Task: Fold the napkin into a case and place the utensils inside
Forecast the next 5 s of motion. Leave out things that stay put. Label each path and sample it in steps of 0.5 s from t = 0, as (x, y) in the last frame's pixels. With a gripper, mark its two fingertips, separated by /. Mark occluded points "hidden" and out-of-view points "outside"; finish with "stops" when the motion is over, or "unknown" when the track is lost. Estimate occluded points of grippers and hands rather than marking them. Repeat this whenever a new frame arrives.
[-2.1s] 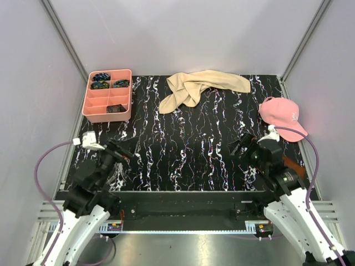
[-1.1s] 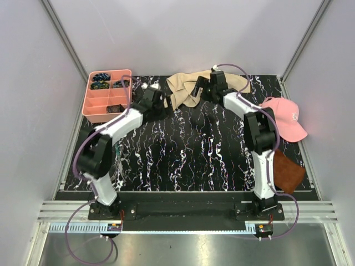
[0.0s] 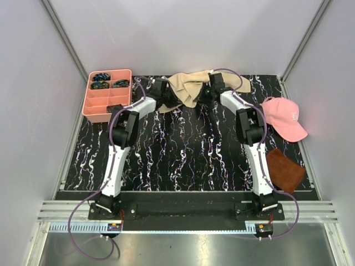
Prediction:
beige cloth napkin: (198, 87) (192, 116) (188, 137) (187, 143) (188, 142) (190, 140) (192, 138) stops
robot's left gripper: (181, 103)/(181, 103) (167, 96)/(167, 96) (155, 147)/(158, 145) (155, 145)/(159, 144) (169, 145)/(170, 144) (168, 140)/(168, 140) (161, 139)/(170, 136) (138, 163)/(149, 158) (137, 162)/(145, 157) (143, 160)/(148, 156) (146, 158)/(146, 158)
robot's right gripper: (195, 101)/(195, 101) (220, 116)/(220, 116) (222, 160)/(234, 167) (200, 140)/(209, 140) (199, 151)/(204, 150) (215, 142)/(215, 142) (230, 150)/(244, 156) (238, 152)/(245, 158) (239, 151)/(245, 155) (240, 150)/(244, 154) (241, 152)/(241, 152)

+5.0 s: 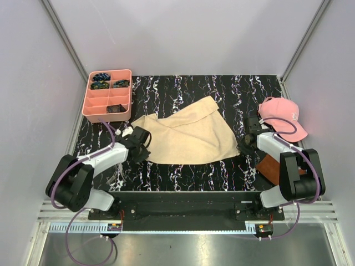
beige cloth napkin: (190, 137) (192, 131) (205, 143) (202, 169) (196, 162) (193, 154) (192, 153) (192, 150) (193, 139) stops
robot's left gripper: (146, 158)/(146, 158) (146, 141)/(146, 141) (123, 117)/(123, 117) (126, 100)/(126, 100) (148, 112)/(148, 112) (149, 99)/(159, 93) (152, 117)/(162, 112) (160, 125)/(167, 120) (164, 112)/(169, 106) (154, 112)/(167, 105) (138, 155)/(151, 149)
robot's right gripper: (241, 152)/(241, 152) (246, 135)/(246, 135) (296, 120)/(296, 120) (299, 104)/(299, 104) (243, 107)/(243, 107) (235, 90)/(241, 92) (231, 106)/(240, 110) (229, 113)/(232, 114) (225, 97)/(229, 99) (229, 94)/(244, 100) (239, 164)/(250, 173)

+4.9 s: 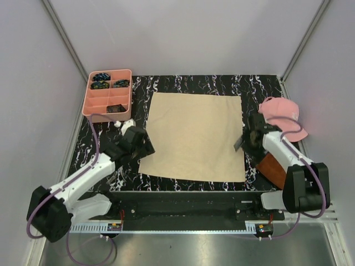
robot's left gripper: (139, 154)/(153, 148) (136, 156)/(149, 150) (134, 157)/(147, 149) (131, 161)/(143, 152) (133, 170)/(144, 162) (137, 173)/(146, 168) (142, 169)/(144, 168) (141, 170)/(143, 169) (139, 175)/(146, 171) (143, 170)/(144, 170) (145, 144)/(145, 144)
robot's right gripper: (237, 150)/(250, 160) (242, 170)/(248, 178) (241, 173)/(247, 180) (244, 172)/(244, 172) (243, 168)/(243, 168) (243, 168)/(243, 168) (242, 168)/(242, 168) (242, 167)/(242, 167) (242, 167)/(242, 167) (241, 167)/(241, 167) (245, 147)/(245, 147)

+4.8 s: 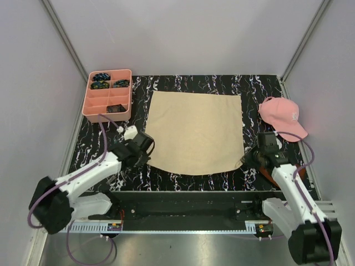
beige cloth napkin: (195, 133) (197, 145) (197, 156) (194, 158) (193, 144) (194, 131) (194, 136) (194, 140) (195, 142) (195, 144) (195, 145)
robot's left gripper: (144, 159)/(144, 159) (130, 119)/(130, 119) (124, 103)/(124, 103) (139, 101)/(139, 101) (146, 96)/(146, 96) (146, 88)/(146, 88) (147, 132)/(147, 132) (147, 147)/(147, 147) (146, 156)/(146, 156) (148, 159)/(148, 159) (148, 159)/(148, 159)
robot's right gripper: (242, 160)/(242, 160) (262, 132)/(262, 132) (275, 118)/(275, 118) (247, 106)/(247, 106) (237, 98)/(237, 98) (236, 90)/(236, 90) (238, 130)/(238, 130) (241, 143)/(241, 143) (244, 147)/(244, 147) (245, 151)/(245, 151) (247, 153)/(247, 153)

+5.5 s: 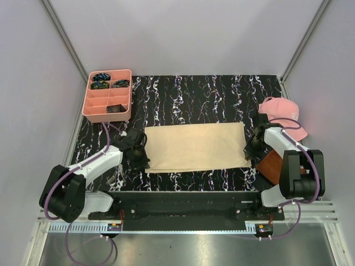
robot's left gripper: (149, 167)/(149, 167) (149, 171)/(149, 171) (149, 171)/(149, 171) (149, 175)/(149, 175) (149, 175)/(149, 175) (149, 176)/(149, 176) (143, 178)/(151, 174) (154, 170)/(155, 169) (150, 160)/(154, 158) (151, 140)/(152, 140) (147, 135)/(149, 134)
robot's right gripper: (247, 159)/(247, 159) (248, 160)/(248, 160) (248, 161)/(248, 161) (248, 161)/(248, 161) (248, 161)/(248, 161) (248, 160)/(248, 160) (245, 153)/(256, 160) (246, 161)/(247, 162) (242, 147)/(251, 154) (235, 121)/(239, 124) (235, 120)/(240, 124)

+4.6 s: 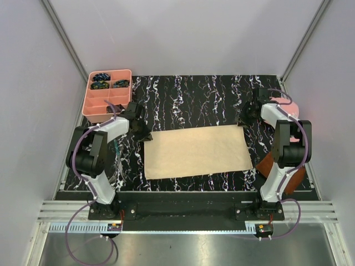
beige cloth napkin: (196, 151) (197, 150) (197, 150) (197, 148) (197, 146) (197, 146) (197, 146) (197, 146) (193, 147) (186, 148) (182, 148)
robot's left gripper: (151, 139)/(152, 138) (147, 133)/(149, 132) (175, 127)/(176, 127) (177, 127)/(177, 127) (175, 121)/(178, 120) (179, 144)/(184, 144) (178, 144)/(183, 143) (178, 145)/(183, 144) (172, 144)/(176, 143) (156, 158)/(160, 156) (156, 158)/(159, 156)
robot's right gripper: (234, 122)/(238, 125) (234, 120)/(241, 124) (205, 125)/(210, 126) (204, 125)/(211, 126) (235, 127)/(250, 130) (238, 140)/(251, 143) (240, 140)/(245, 142) (241, 140)/(241, 140) (234, 137)/(234, 137) (193, 139)/(193, 139) (173, 141)/(173, 141)

